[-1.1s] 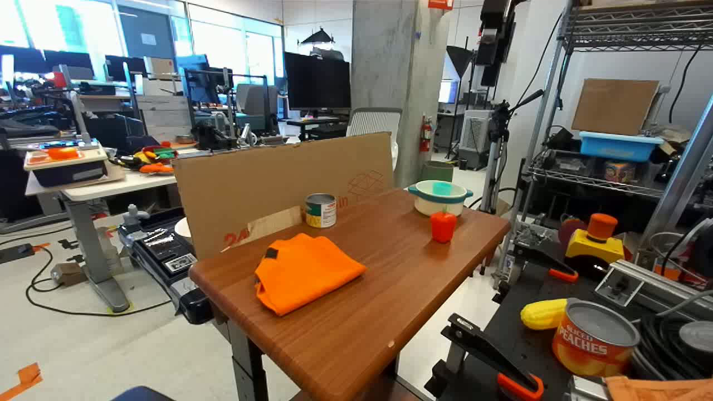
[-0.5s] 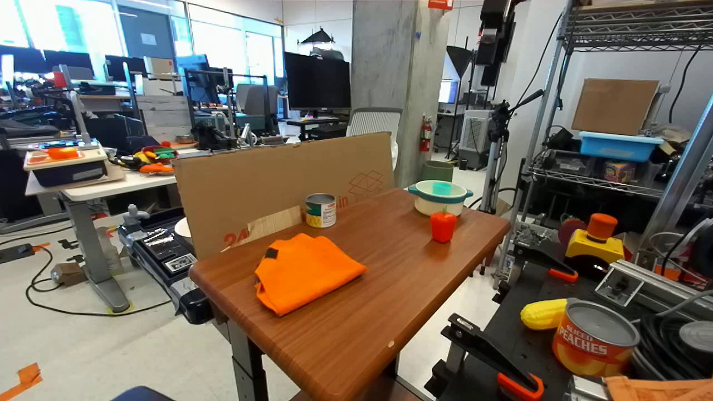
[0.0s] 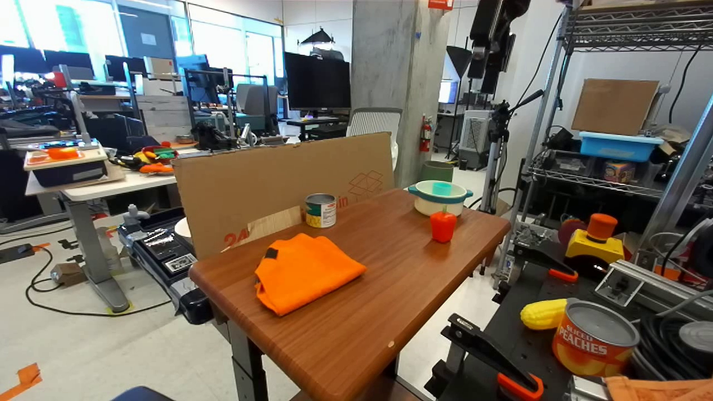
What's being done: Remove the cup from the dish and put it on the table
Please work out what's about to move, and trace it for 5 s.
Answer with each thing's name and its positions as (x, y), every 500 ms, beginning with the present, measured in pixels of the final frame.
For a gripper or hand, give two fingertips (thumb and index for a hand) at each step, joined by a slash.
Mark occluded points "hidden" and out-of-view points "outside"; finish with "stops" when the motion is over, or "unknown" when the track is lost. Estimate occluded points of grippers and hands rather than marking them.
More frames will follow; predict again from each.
teal plastic cup: (441, 196) (441, 196) (441, 196) (441, 196) (441, 196) (440, 189) (436, 174) (432, 159) (420, 119) (407, 138) (394, 157)
human hand: outside outside outside outside outside outside outside outside (678, 137)/(664, 146) (652, 159)/(638, 168) (633, 189)/(618, 195)
gripper: (487, 94)/(476, 79) (478, 119)/(459, 113) (463, 143)/(441, 141) (452, 161)/(429, 162) (452, 174)/(430, 179) (449, 188)/(427, 194) (441, 193)/(431, 196) (435, 160)/(424, 161) (422, 118)/(411, 117) (409, 136)/(398, 136) (396, 156)/(385, 157)

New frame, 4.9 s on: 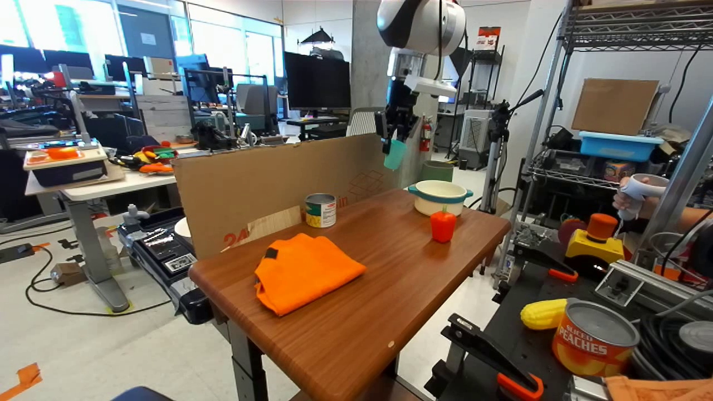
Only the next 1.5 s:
teal plastic cup: (394, 155) (393, 175) (393, 180) (393, 185)
human hand: (633, 186)/(618, 193) (637, 205)/(619, 208) outside outside
gripper: (397, 153)/(386, 153) (395, 174)/(384, 174) (397, 185)/(386, 186) (401, 173)/(378, 174)

